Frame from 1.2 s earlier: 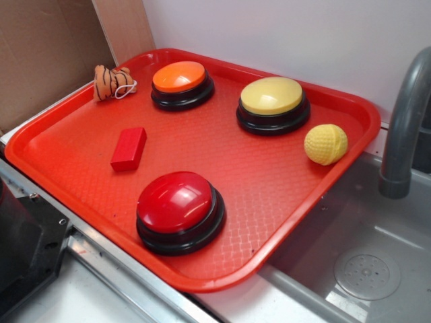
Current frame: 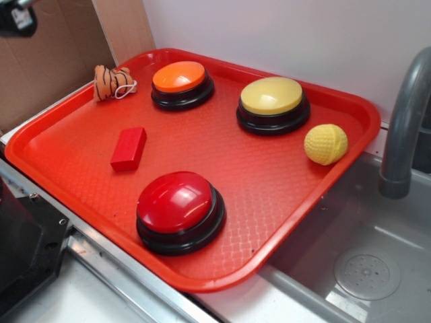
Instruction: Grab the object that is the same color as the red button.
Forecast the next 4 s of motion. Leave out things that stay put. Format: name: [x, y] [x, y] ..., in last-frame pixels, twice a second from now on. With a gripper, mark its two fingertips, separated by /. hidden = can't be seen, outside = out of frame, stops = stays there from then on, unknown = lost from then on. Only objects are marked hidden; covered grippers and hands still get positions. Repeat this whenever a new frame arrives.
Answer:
red rectangular block: [129, 149] [129, 149] [129, 149] [129, 149] [129, 149] [134, 149] [130, 133] [100, 80] [65, 24]
robot's right gripper: outside/[27, 43] [28, 85]/[75, 81] [99, 120]/[145, 122] [107, 133]/[152, 135] [111, 149]/[156, 155] [124, 158]/[160, 165] [127, 156]/[152, 166] [103, 86]/[122, 98] outside

